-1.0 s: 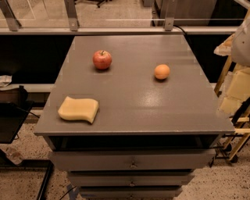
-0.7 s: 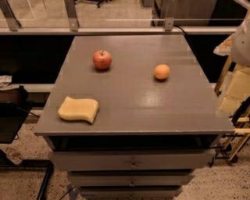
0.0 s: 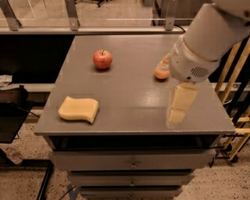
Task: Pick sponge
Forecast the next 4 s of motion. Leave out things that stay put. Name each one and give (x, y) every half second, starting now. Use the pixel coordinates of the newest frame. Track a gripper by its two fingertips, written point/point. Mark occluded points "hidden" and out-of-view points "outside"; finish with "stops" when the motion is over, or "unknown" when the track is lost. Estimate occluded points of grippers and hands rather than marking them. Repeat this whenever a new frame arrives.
robot gripper: (155, 72)/(171, 127) (152, 71)/(167, 128) (134, 72)/(153, 127) (107, 74)/(133, 124) (87, 75)/(116, 121) (75, 79)/(105, 121) (72, 86)/(102, 125) (75, 96)/(94, 121) (79, 96)/(93, 116)

